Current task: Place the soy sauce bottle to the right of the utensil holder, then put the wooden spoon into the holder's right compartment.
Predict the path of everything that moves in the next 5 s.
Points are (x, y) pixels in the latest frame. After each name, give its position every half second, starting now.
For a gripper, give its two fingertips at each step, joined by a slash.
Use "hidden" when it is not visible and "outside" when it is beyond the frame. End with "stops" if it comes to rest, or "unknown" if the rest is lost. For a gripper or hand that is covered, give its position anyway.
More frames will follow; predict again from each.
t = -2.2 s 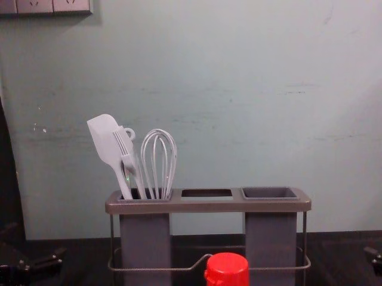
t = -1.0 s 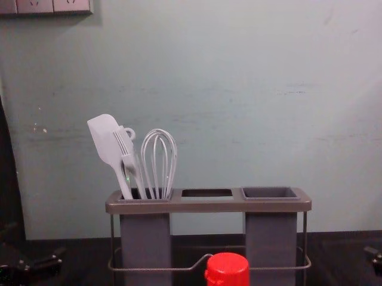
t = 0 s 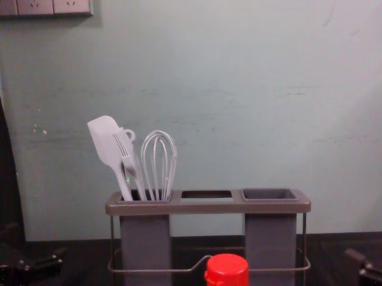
soy sauce bottle with red cap: (227, 278) (227, 278) (227, 278) (227, 278) (227, 278) (227, 278) (232, 276) (233, 276) (233, 276) (233, 276) (243, 268)
right gripper: (348, 253)/(381, 234) (315, 267)/(353, 244) (282, 281)/(324, 254) (240, 285)/(287, 259) (192, 285)/(245, 259) (178, 285)/(233, 255) (186, 281)/(228, 257) (190, 279)/(227, 257) (190, 279)/(227, 257) (190, 279)/(227, 257) (199, 259)/(238, 238)

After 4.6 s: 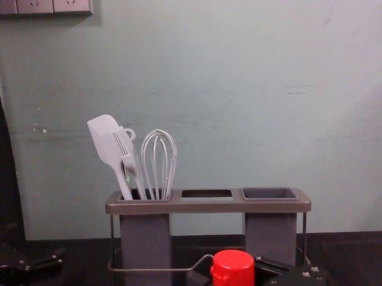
soy sauce bottle with red cap: (233, 276) (246, 266) (315, 251) (370, 250) (370, 249) (356, 247) (349, 246) (338, 246) (334, 247) stops
right gripper: (190, 279)/(227, 257) (201, 254)/(241, 234) (272, 219)/(312, 201) (336, 209)/(373, 197) (339, 206)/(374, 194) (328, 198)/(359, 188) (321, 198)/(352, 188) (314, 194)/(337, 187) (307, 179)/(342, 168) (304, 170)/(345, 158) (275, 175)/(320, 160)

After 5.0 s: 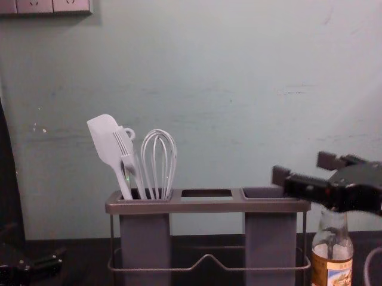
right gripper: (275, 175)/(320, 160) (196, 267)/(247, 245) (179, 285)/(227, 282) outside outside outside outside outside outside outside (245, 261)/(288, 241)

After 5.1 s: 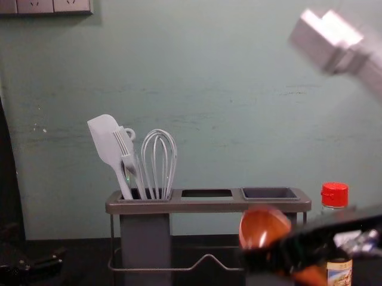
wooden spoon: (297, 265) (320, 185) (328, 140) (327, 139) (323, 117) (305, 60) (279, 68) (259, 80) (253, 102) (255, 129) (253, 155)
right gripper: (245, 261)/(288, 241) (255, 156)/(303, 139) (262, 92)/(316, 79) (261, 90)/(316, 77) (260, 67)/(310, 58) (252, 3)/(282, 3) (238, 15)/(263, 15) (226, 32)/(248, 32) (219, 55)/(241, 55) (221, 82)/(243, 81) (222, 110)/(245, 107)

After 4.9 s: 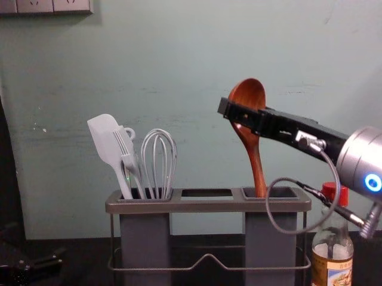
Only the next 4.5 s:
wooden spoon: (254, 151) (252, 169) (252, 185) (252, 194) stops
right gripper: (221, 106)/(244, 104) (222, 124)/(246, 121) (221, 122)/(246, 123) (224, 82)/(248, 89) (249, 56)/(272, 61) (298, 101)/(318, 102) (346, 146)/(364, 142) (362, 177)/(381, 170) (356, 198)/(381, 191) (356, 197)/(381, 189)

